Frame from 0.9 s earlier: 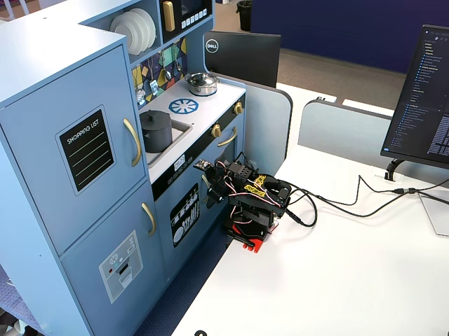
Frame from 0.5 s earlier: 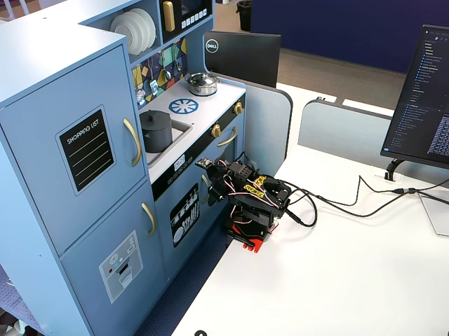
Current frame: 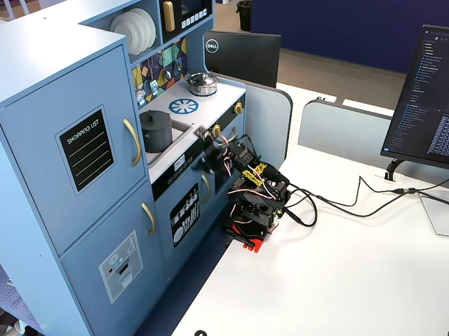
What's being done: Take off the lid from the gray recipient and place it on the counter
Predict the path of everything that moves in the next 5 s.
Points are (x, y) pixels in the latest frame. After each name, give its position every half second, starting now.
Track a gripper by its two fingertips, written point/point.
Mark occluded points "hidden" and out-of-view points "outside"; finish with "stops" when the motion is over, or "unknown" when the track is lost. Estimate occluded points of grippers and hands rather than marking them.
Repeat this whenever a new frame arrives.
gray pot lid: (154, 120) (154, 120) (154, 120) (154, 120) (154, 120) (154, 119) (160, 111) (188, 98) (198, 99) (198, 108) (198, 114)
black robot gripper: (192, 169)/(195, 166) (166, 129)/(177, 121) (158, 126)/(169, 117) (150, 122)/(160, 113) (145, 121)/(153, 114) (145, 118)/(150, 114) (153, 110)/(157, 106) (182, 95)/(187, 93) (194, 96)/(199, 94) (195, 106)/(200, 103) (195, 111)/(200, 109)

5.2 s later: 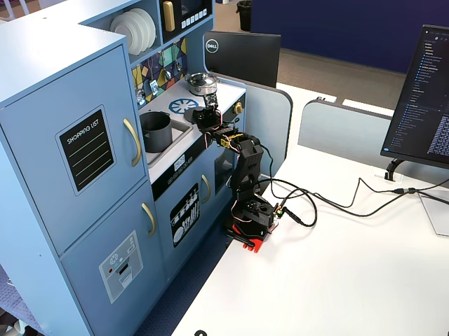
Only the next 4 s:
black robot gripper: (194, 113)/(199, 111) (190, 112)/(200, 110) (186, 112)/(201, 109) (187, 140)/(198, 137) (188, 168)/(195, 164) (189, 195)/(192, 192) (208, 209)/(210, 206) stops

